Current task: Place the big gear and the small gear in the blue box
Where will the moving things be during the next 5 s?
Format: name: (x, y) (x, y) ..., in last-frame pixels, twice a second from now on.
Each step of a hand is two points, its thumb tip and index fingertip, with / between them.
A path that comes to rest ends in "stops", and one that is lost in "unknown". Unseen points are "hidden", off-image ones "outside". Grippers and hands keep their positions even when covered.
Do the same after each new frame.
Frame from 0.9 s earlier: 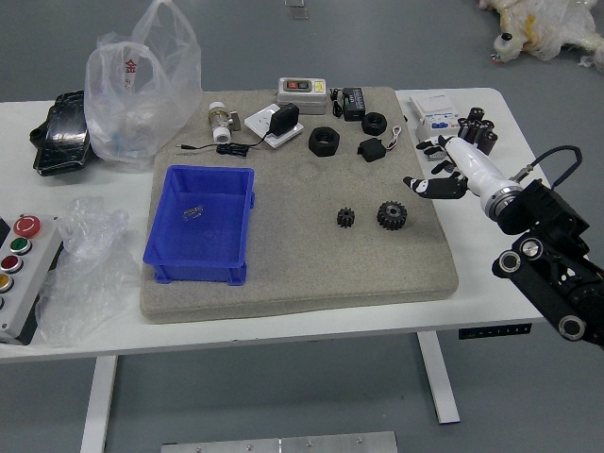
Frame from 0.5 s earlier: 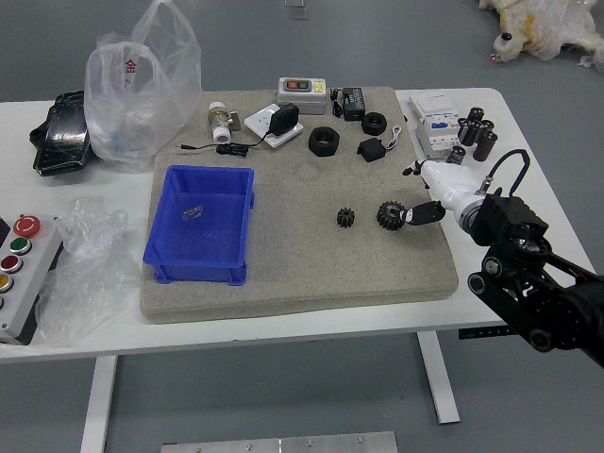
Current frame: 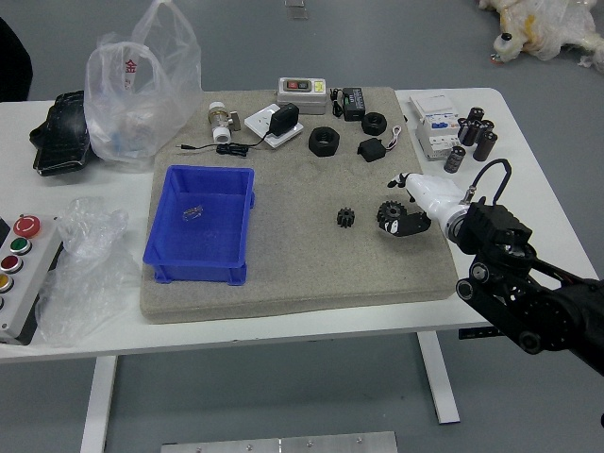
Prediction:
big black gear: (392, 215) (392, 215) (390, 213) (300, 169) (215, 214) (217, 226) (200, 256) (182, 258) (194, 254) (213, 248) (217, 247)
small black gear: (345, 218) (345, 218) (345, 218) (345, 218) hidden hidden hidden (345, 218) (345, 218) (345, 218) (334, 205)
white and black robot hand: (380, 225)/(388, 185) (375, 234)/(388, 194) (386, 226)/(387, 197) (293, 185)/(294, 151) (216, 233)/(206, 194) (218, 244)/(206, 209) (220, 239)/(202, 192) (295, 203)/(289, 159) (327, 223)/(331, 178) (334, 232)/(338, 202) (328, 217)/(327, 195)

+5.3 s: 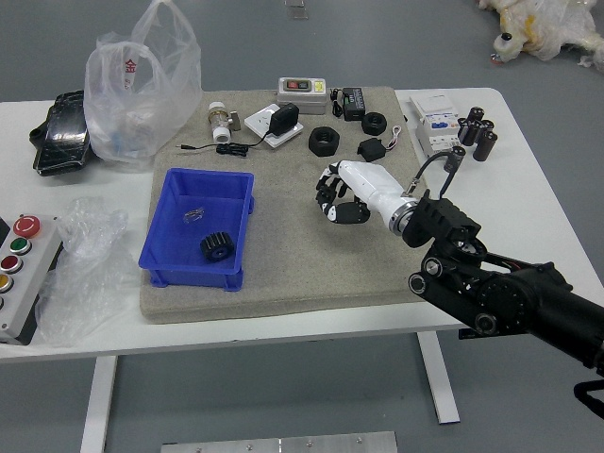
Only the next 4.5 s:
small black gear: (326, 195) (207, 210) (199, 235) (204, 228) (187, 260) stops
white and black robot hand: (323, 206)/(318, 187) (210, 224)/(194, 199) (202, 248)/(185, 228) (205, 242)/(190, 222) (208, 232)/(191, 212) (298, 166)/(285, 135) (405, 143)/(401, 111) (500, 132)/(503, 104) (542, 116)/(543, 102) (563, 109)/(559, 98)

